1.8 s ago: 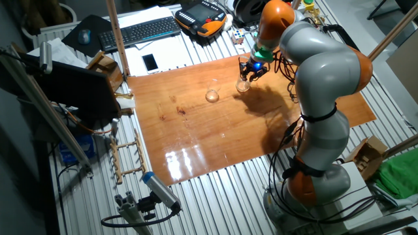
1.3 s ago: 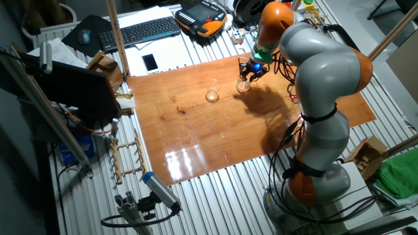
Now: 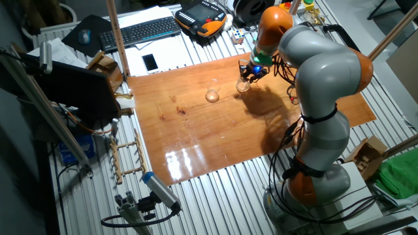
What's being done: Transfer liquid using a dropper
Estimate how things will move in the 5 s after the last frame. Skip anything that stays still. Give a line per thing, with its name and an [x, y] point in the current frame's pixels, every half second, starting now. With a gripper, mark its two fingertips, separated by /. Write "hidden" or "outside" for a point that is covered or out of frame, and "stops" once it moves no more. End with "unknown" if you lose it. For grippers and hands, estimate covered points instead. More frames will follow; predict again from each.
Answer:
gripper: [243, 81]/[248, 82] [243, 81]/[248, 82] [244, 81]/[248, 82] [245, 81]/[247, 82] [245, 81]/[247, 81] [246, 80]/[248, 80] [248, 78]/[250, 78] stops

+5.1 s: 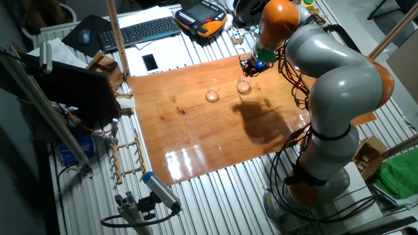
clear plastic dropper: [246, 79] [243, 81] [242, 82] [241, 82] [240, 82] [237, 84] [235, 85] [234, 85] [234, 84] [229, 84] [225, 84]
gripper: [247, 75]/[249, 75] [244, 77]/[246, 77] [241, 78]/[243, 78] [242, 78]/[244, 78] [242, 78]/[244, 78] [238, 79]/[240, 79] [234, 81]/[236, 81] [236, 81]/[238, 81] [236, 81]/[238, 81] [230, 79]/[232, 79] [225, 79]/[227, 79]

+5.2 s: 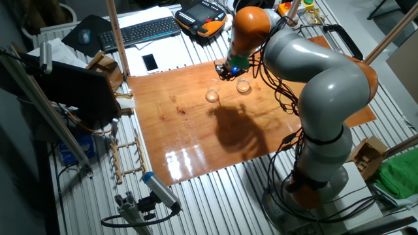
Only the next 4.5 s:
clear plastic dropper: [223, 84] [218, 86] [215, 89] [214, 90] stops
gripper: [224, 79]/[226, 79] [219, 81]/[221, 82] [216, 84]/[218, 84] [215, 85]/[217, 85] stops

